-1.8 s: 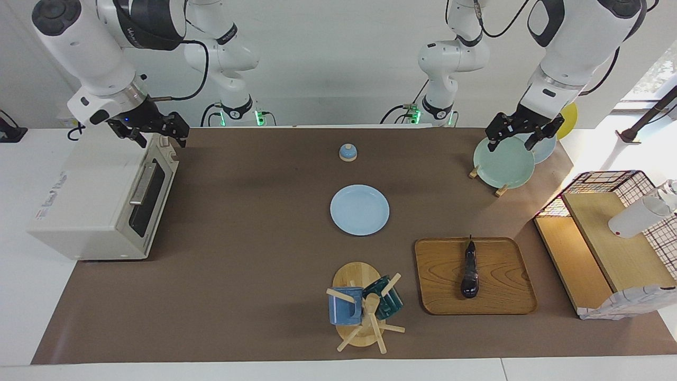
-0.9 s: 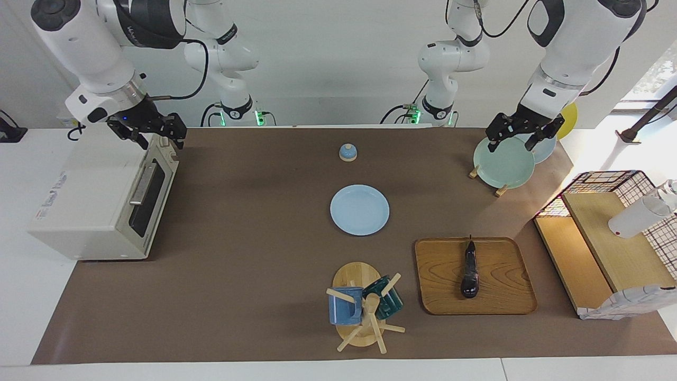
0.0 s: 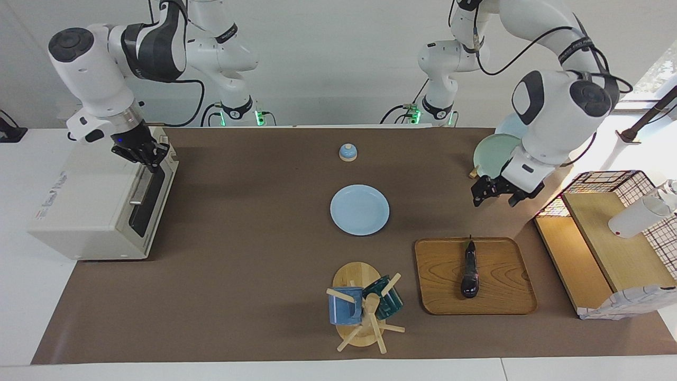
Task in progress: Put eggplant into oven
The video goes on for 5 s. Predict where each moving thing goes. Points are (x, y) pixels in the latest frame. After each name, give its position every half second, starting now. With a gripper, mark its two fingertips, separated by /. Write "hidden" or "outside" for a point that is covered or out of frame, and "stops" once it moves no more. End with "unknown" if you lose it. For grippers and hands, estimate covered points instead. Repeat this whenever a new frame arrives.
dark purple eggplant: (470, 271) (470, 271) (470, 271) (470, 271) (469, 271) (463, 248) (420, 220) (369, 201) (364, 204) stops
oven door with glass window: (149, 199) (149, 199) (151, 199) (161, 203) (176, 210) (182, 213) stops
robot's left gripper: (479, 204)/(512, 204) (459, 253)/(490, 258) (462, 261)/(492, 269) (459, 263)/(487, 271) (467, 267)/(477, 270) (466, 249)/(477, 252) (401, 203)/(412, 205) (363, 199)/(373, 200) (357, 202)/(367, 203) (355, 202)/(374, 204) (413, 197)/(444, 200)
robot's right gripper: (154, 170)/(155, 170) (141, 177)/(141, 177) (144, 179)/(144, 179) (180, 189)/(180, 189) (210, 212)/(210, 212) (211, 213)/(212, 213) (214, 217)/(215, 217) (215, 217)/(215, 217) (218, 216)/(219, 217) (215, 215)/(237, 216) (230, 209)/(260, 210)

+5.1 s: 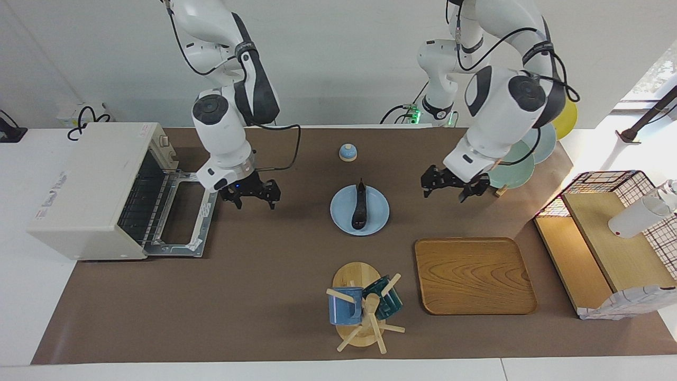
dark purple eggplant: (360, 207) (360, 207) (360, 207) (360, 207) (359, 206) (343, 206) (291, 206) (221, 202) (151, 197) (144, 201) (143, 200)
light blue plate: (360, 210) (360, 210) (360, 210) (360, 210) (359, 209) (343, 208) (291, 207) (222, 201) (158, 195) (151, 200) (150, 199)
robot's left gripper: (428, 196)/(460, 200) (477, 165)/(513, 167) (478, 143)/(514, 144) (489, 142)/(524, 142) (489, 141)/(523, 142) (493, 140)/(528, 141) (494, 140)/(529, 141) stops
robot's right gripper: (241, 207)/(271, 208) (313, 195)/(345, 195) (373, 202)/(403, 204) (381, 204)/(409, 206) (383, 211)/(398, 212) (375, 209)/(376, 209) (323, 206)/(324, 206) (241, 201)/(242, 201) (189, 190)/(190, 190) (181, 195)/(183, 195) (180, 195)/(183, 194)

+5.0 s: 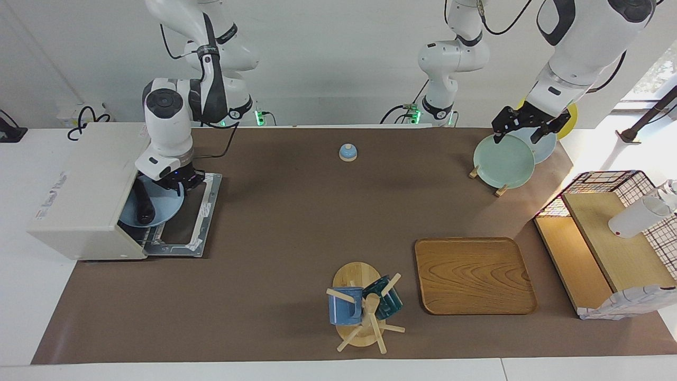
light blue plate: (150, 199) (151, 200) (151, 200) (151, 200) (151, 200) (151, 200) (151, 200) (151, 200) (148, 198) (139, 197) (126, 197)
oven door with glass window: (184, 214) (184, 214) (184, 214) (184, 214) (184, 214) (184, 214) (184, 214) (184, 214) (181, 212) (171, 207) (156, 202)
robot's right gripper: (180, 195)/(184, 194) (190, 191)/(196, 190) (214, 210)/(214, 210) (222, 214)/(222, 214) (224, 213)/(224, 213) (222, 213)/(222, 213) (217, 213)/(217, 213) (216, 213)/(216, 213) (213, 211)/(214, 211) (197, 203)/(197, 203) (163, 190)/(164, 190)

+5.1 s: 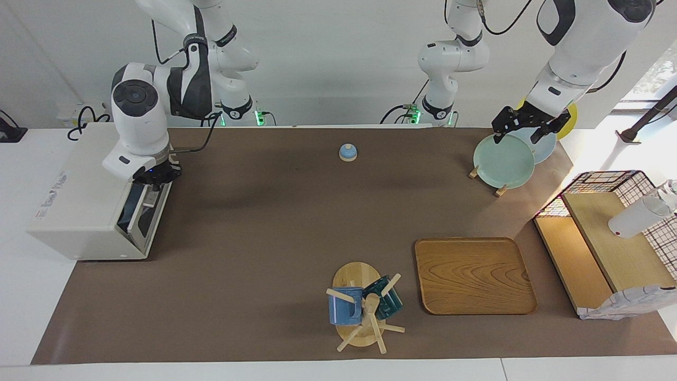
robot's right gripper: (156, 188)/(156, 188) (142, 179)/(142, 179) (147, 147)/(153, 146) (146, 133)/(173, 130) (140, 144)/(178, 140) (145, 138)/(184, 134) (143, 131)/(182, 129) (146, 136)/(184, 134) (144, 135)/(182, 133) (136, 134)/(176, 132) (136, 135)/(175, 133)

